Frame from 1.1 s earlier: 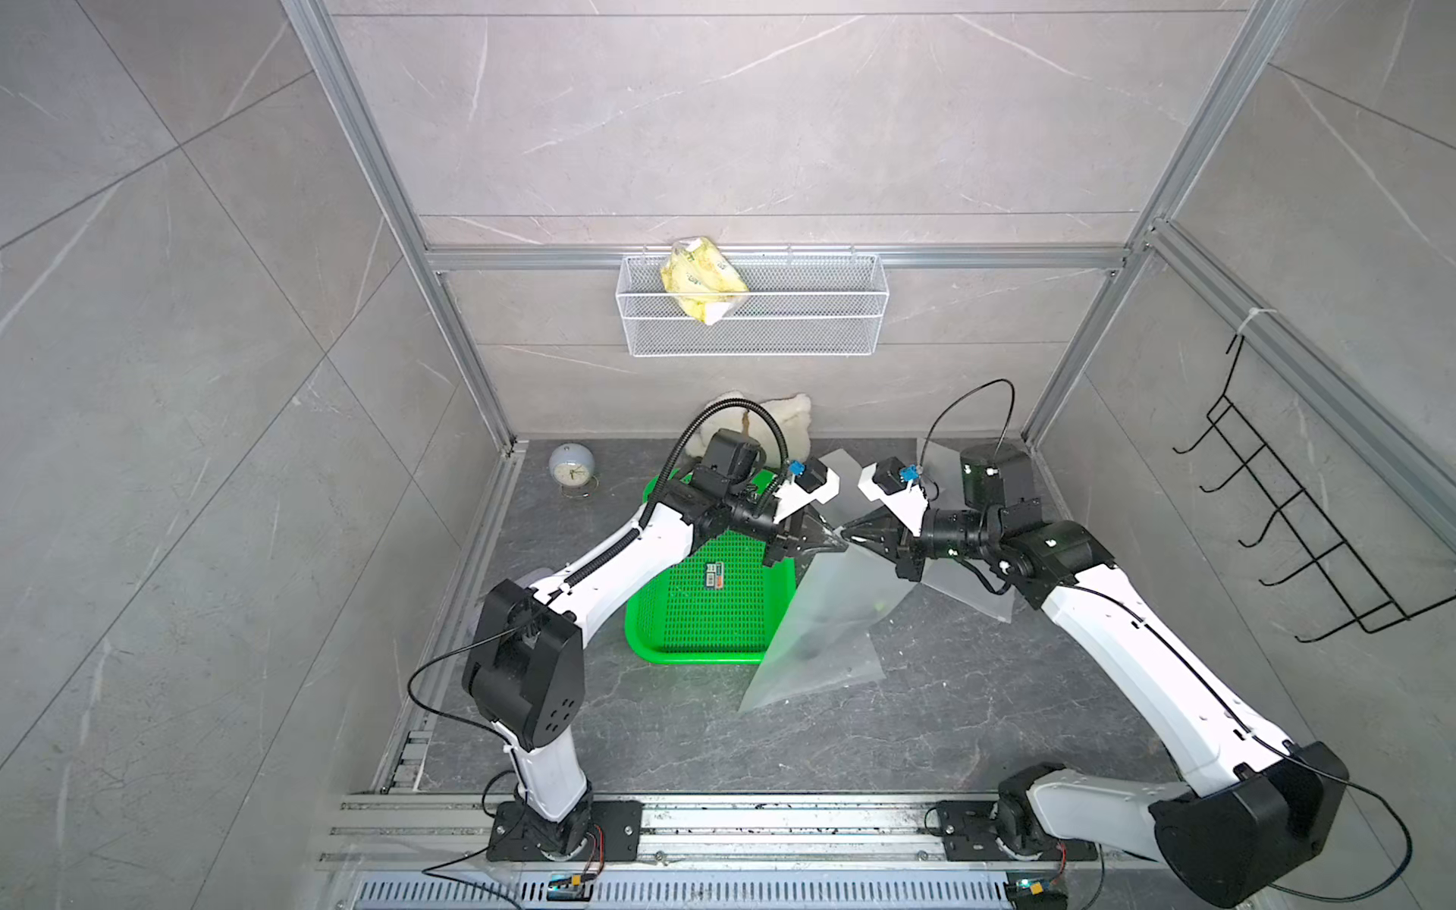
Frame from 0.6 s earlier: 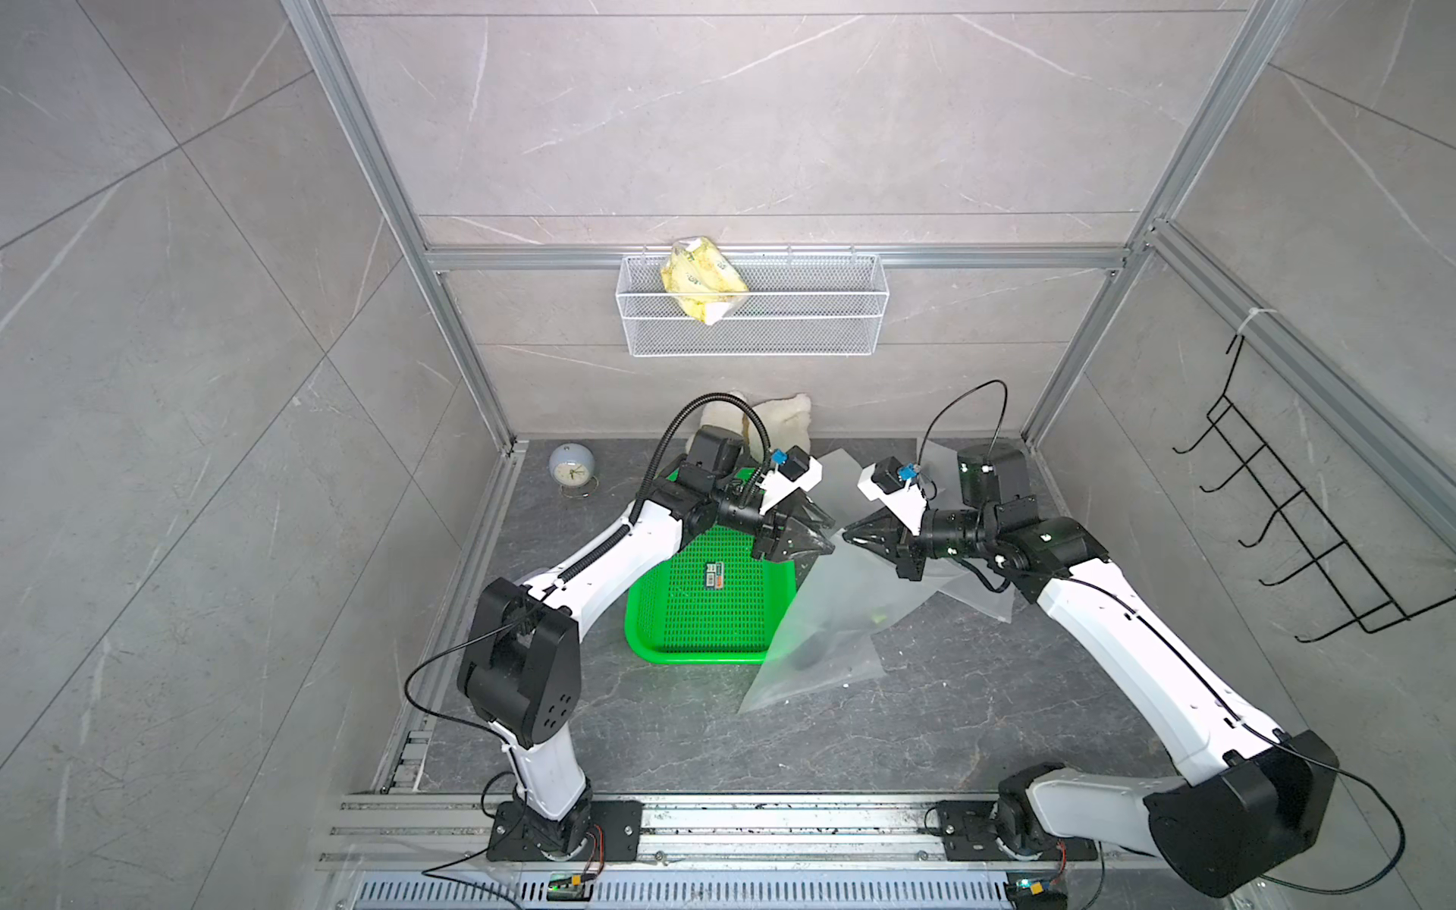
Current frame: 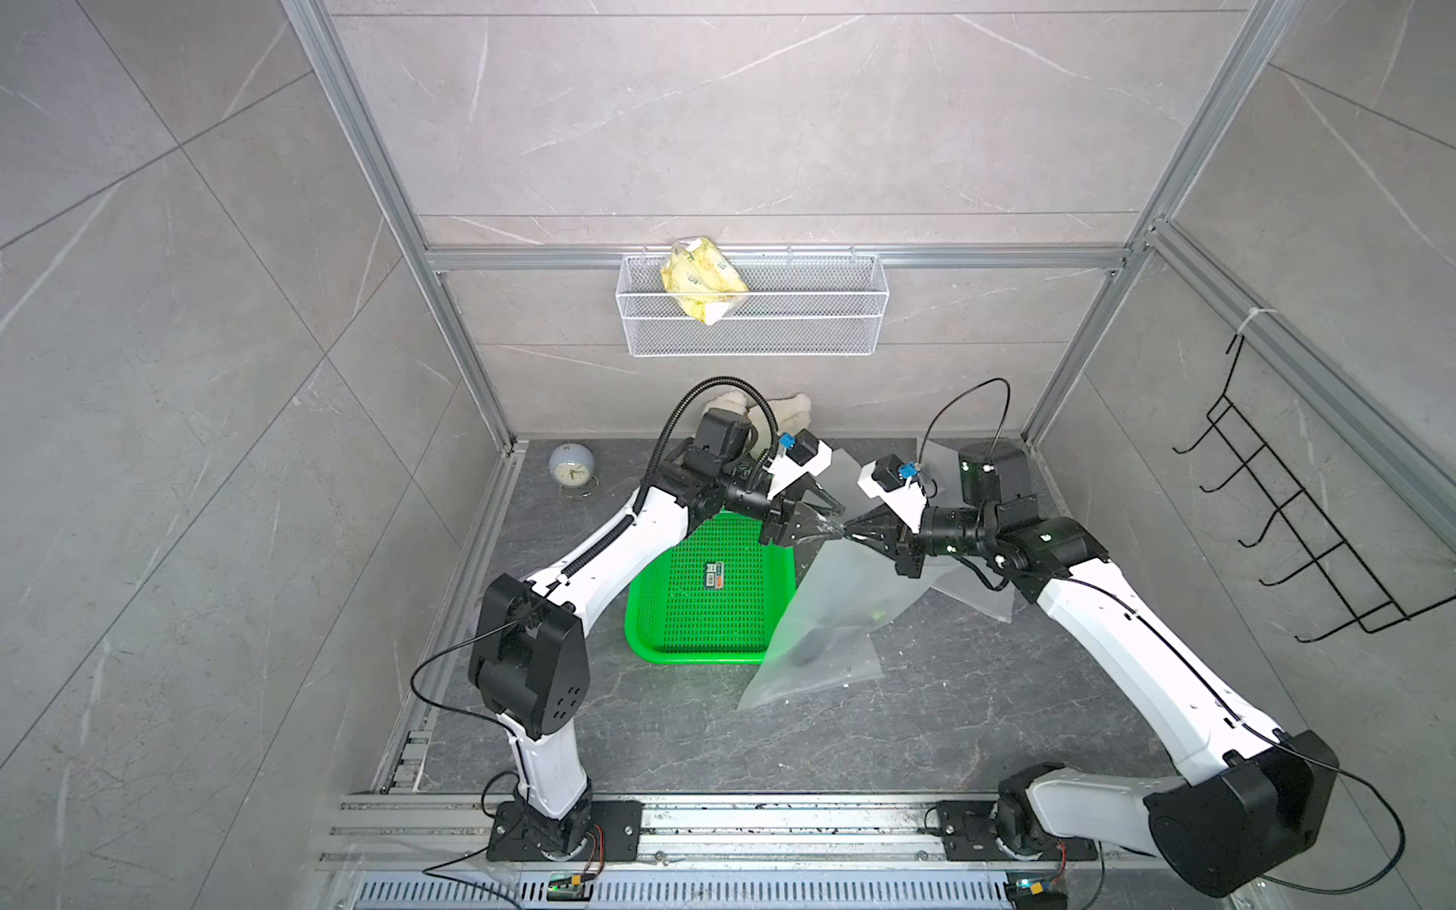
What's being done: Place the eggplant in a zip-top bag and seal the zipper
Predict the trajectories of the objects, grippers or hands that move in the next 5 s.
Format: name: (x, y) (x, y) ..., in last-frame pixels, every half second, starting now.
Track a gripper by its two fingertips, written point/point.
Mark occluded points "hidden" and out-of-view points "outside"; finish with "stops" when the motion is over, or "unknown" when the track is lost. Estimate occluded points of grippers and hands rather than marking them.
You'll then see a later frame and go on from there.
translucent zip-top bag: (830, 612) (830, 602) (830, 601) (829, 605) (829, 603) (833, 590) (835, 573) (835, 556) (840, 550) (846, 547) (852, 544)
dark purple eggplant: (826, 637) (832, 626) (833, 623) (831, 627) (833, 627) (838, 622) (838, 612) (835, 601) (837, 593) (840, 586) (843, 579)
robot's left gripper: (843, 514)/(841, 535) (846, 515)/(845, 527) (848, 524)/(848, 525) (847, 531)/(846, 532) (844, 530)/(844, 531) (829, 509)/(829, 510) (825, 480)/(825, 481) (801, 457)/(801, 457) (792, 451)/(792, 451) (798, 455)/(798, 455) (856, 461)/(857, 462)
robot's right gripper: (844, 531)/(844, 529) (845, 515)/(845, 513) (848, 513)/(848, 511) (851, 523)/(851, 521) (857, 528)/(858, 526) (871, 520)/(871, 518) (897, 522)/(897, 520) (928, 523)/(929, 521) (939, 526)/(941, 525) (943, 523)/(948, 519) (956, 510)/(982, 497)

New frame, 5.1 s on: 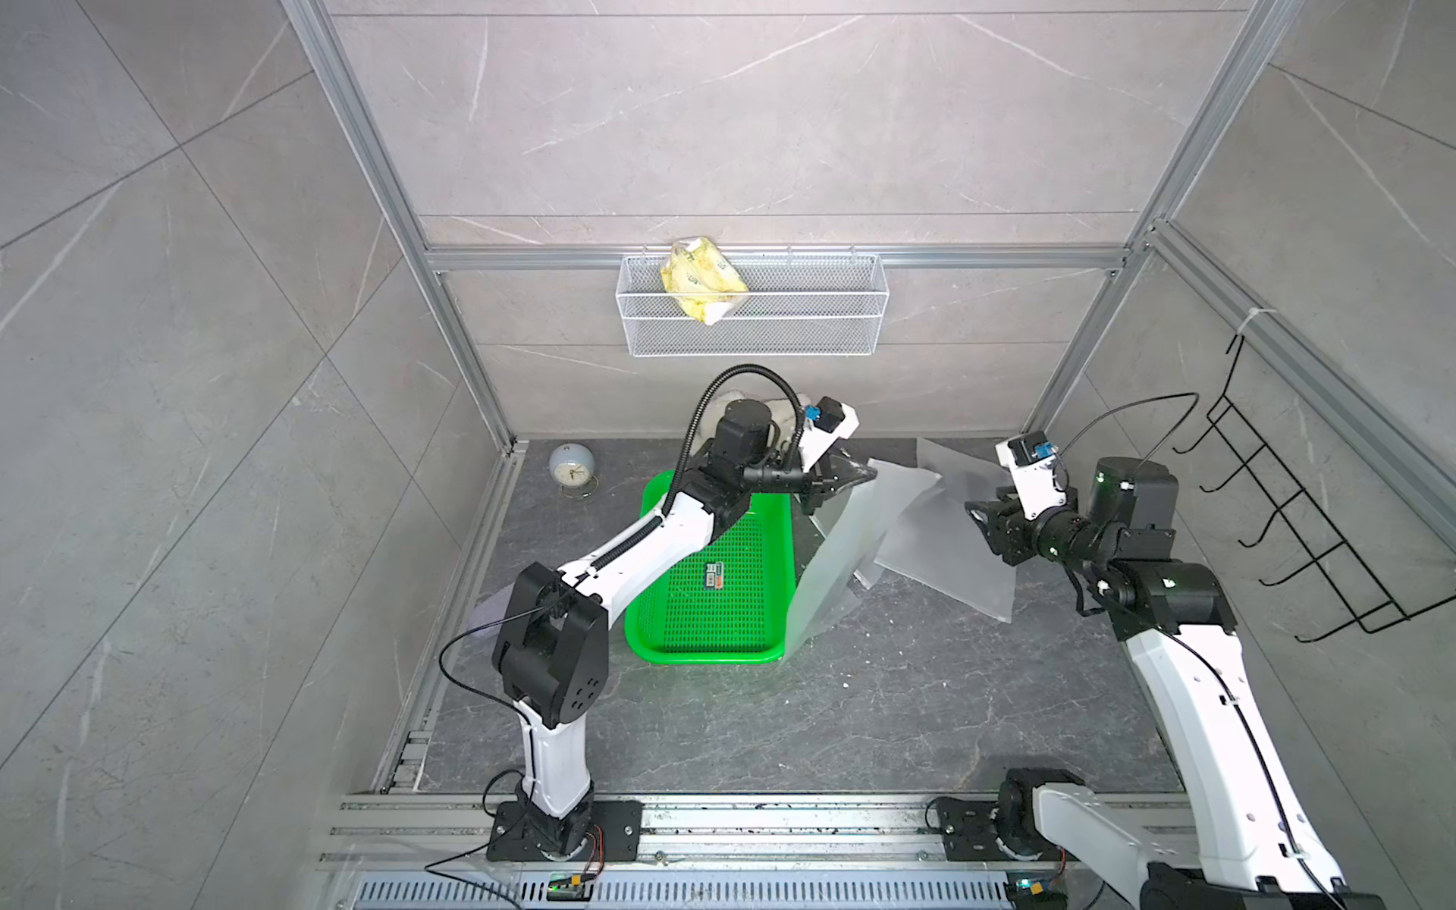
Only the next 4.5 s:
translucent zip-top bag: (853, 544) (895, 563) (906, 591) (895, 623) (884, 656) stops
dark purple eggplant: (844, 578) (883, 605) (896, 636) (892, 667) (889, 699) stops
robot's left gripper: (874, 473)/(874, 474) (923, 502)/(923, 503) (900, 497)/(900, 498) (885, 539)/(885, 540) (855, 521)/(880, 537) (720, 463)/(765, 475) (549, 550)/(605, 541) (541, 588)/(597, 578) (553, 580)/(609, 574) (540, 571)/(595, 562)
robot's right gripper: (967, 506)/(994, 493) (1008, 492)/(1040, 485) (1009, 488)/(1042, 482) (986, 493)/(1017, 488) (962, 509)/(996, 506) (940, 547)/(992, 552) (923, 557)/(977, 561) stops

